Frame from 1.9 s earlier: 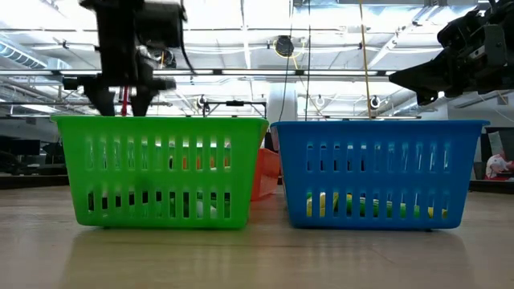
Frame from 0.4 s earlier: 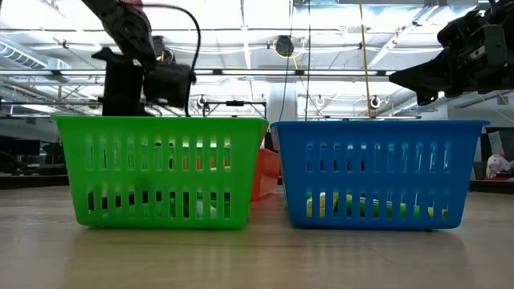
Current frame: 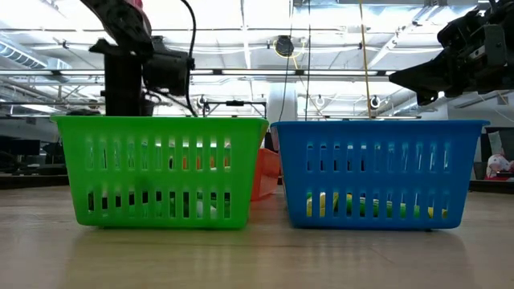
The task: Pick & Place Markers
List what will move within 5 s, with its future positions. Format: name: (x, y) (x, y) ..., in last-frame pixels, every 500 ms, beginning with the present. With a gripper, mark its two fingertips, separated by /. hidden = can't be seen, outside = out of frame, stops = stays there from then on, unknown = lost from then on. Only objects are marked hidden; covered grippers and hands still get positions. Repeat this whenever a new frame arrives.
robot's left gripper: (112, 162)/(136, 166) (88, 175)/(113, 183) (104, 181)/(126, 188) (117, 185)/(134, 192) (104, 189)/(125, 195) (103, 179)/(128, 184) (103, 183)/(128, 187) (105, 182)/(126, 185) (115, 184)/(121, 185) (145, 150)/(150, 149) (205, 110)/(209, 105)

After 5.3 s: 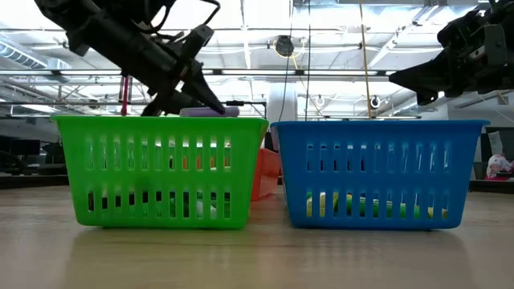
robot's left gripper: (218, 114)/(223, 108) (238, 117)/(245, 108) (236, 111)/(244, 100) (140, 160)/(149, 159) (140, 160)/(153, 159) (140, 172)/(157, 171) (135, 179)/(147, 179) (121, 181)/(127, 183) (123, 182)/(129, 184) (156, 151)/(162, 150) (204, 116)/(210, 111)

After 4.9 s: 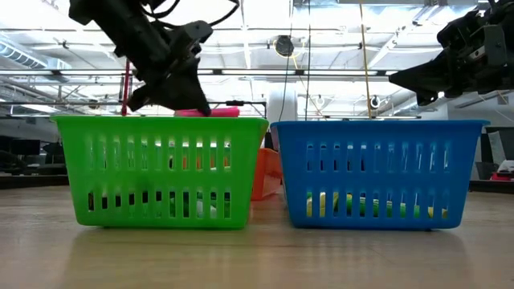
pink marker: (207, 113) (218, 116) hidden hidden hidden hidden hidden hidden hidden hidden hidden
robot's left gripper: (203, 115)/(209, 110) (215, 116)/(220, 112) (236, 125)/(242, 121) (236, 131)/(242, 126) (232, 134)/(239, 129) (212, 135)/(226, 128) (160, 144)/(175, 145) (154, 171)/(168, 170) (157, 170)/(170, 169) (155, 184)/(168, 184) (142, 189)/(155, 191)

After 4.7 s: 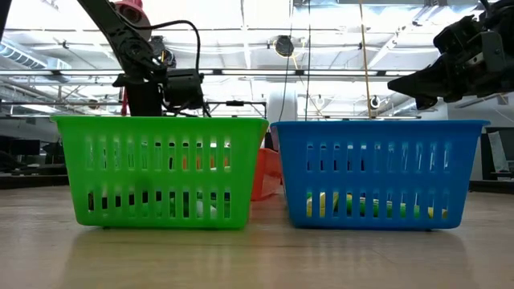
robot's left gripper: (149, 188)/(162, 189) (138, 190)/(150, 193) (146, 186)/(158, 188) (151, 177)/(163, 180) (152, 178)/(164, 181) (152, 178)/(164, 181) (152, 180)/(164, 183) (152, 182)/(164, 185) (151, 184)/(163, 186) (153, 185)/(158, 186) (161, 168)/(166, 168)

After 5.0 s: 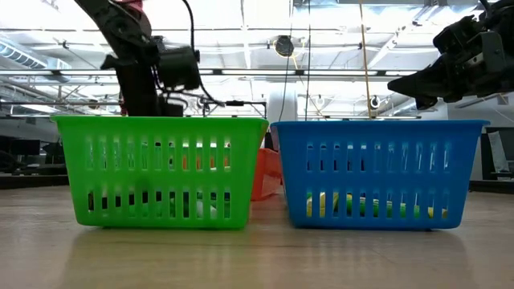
blue marker: hidden hidden (217, 117) (229, 115) hidden hidden hidden hidden hidden hidden hidden
robot's left gripper: (161, 168)/(166, 168) (211, 126)/(215, 123) (224, 118)/(228, 113) (234, 117)/(237, 113) (229, 137)/(235, 134) (234, 135)/(241, 133) (223, 138)/(238, 132) (172, 154)/(189, 157) (178, 176)/(196, 175) (150, 179)/(168, 182) (164, 174)/(181, 177)

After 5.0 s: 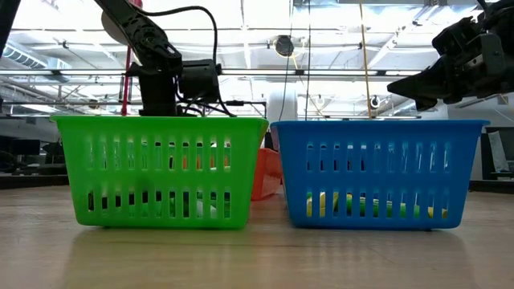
robot's left gripper: (164, 174)/(181, 177) (166, 184)/(182, 188) (166, 184)/(182, 188) (165, 184)/(182, 188) (167, 185)/(181, 188) (171, 186)/(177, 188) (170, 186)/(177, 188) (173, 185)/(181, 187) (174, 176)/(180, 177) (194, 142)/(200, 141) (235, 110)/(239, 105)

